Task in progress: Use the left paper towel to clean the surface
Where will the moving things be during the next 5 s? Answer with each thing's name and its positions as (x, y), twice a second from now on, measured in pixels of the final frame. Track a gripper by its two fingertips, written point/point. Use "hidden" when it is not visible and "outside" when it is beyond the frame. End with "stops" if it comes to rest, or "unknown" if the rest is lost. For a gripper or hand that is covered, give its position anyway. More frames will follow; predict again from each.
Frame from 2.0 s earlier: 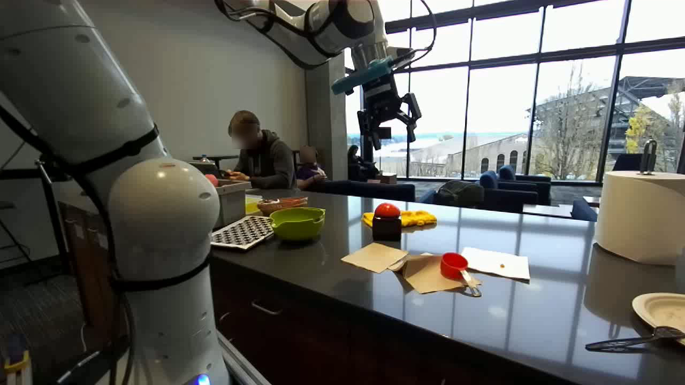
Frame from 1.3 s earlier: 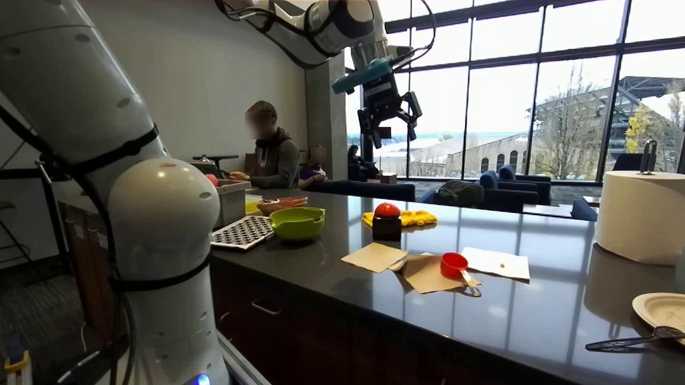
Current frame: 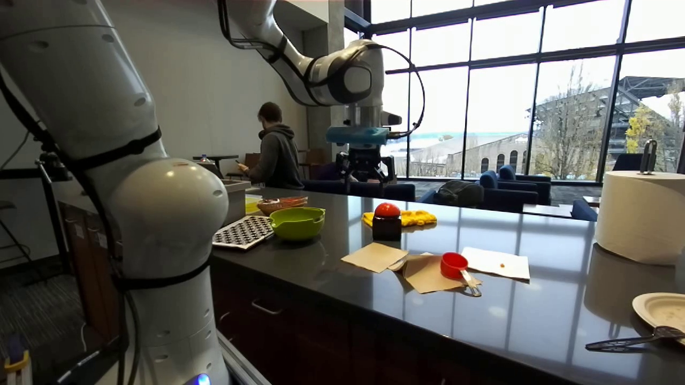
robot gripper: (347, 192)/(384, 197) (346, 209)/(379, 215) (346, 209)/(379, 215) (351, 221)/(383, 228) (351, 237)/(381, 245) (354, 239)/(384, 248) (358, 249)/(389, 258) (358, 254)/(389, 262) (369, 256)/(388, 261) (380, 258)/(386, 260) (376, 258)/(379, 259)

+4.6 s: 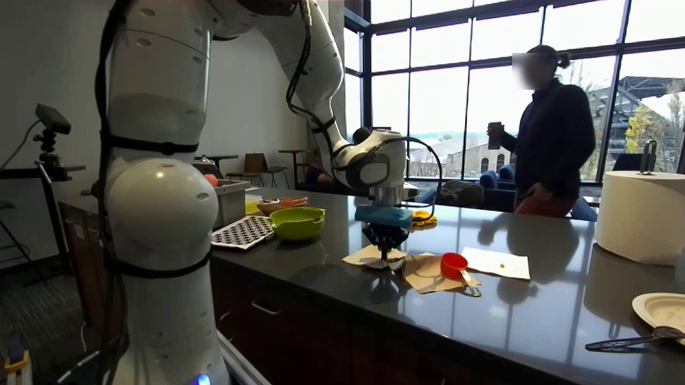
brown paper towel: (375, 256) (367, 254) (359, 253) (351, 251) (342, 249) (333, 248) (338, 249) (364, 254) (375, 255) (363, 251) (346, 247)
robot gripper: (382, 259)/(385, 260) (374, 257)/(378, 258) (367, 256)/(370, 257) (359, 254)/(362, 255) (350, 252)/(353, 253) (341, 250)/(345, 251) (347, 251)/(350, 252) (373, 256)/(376, 257) (383, 257)/(387, 258) (371, 253)/(374, 254) (354, 249)/(357, 250)

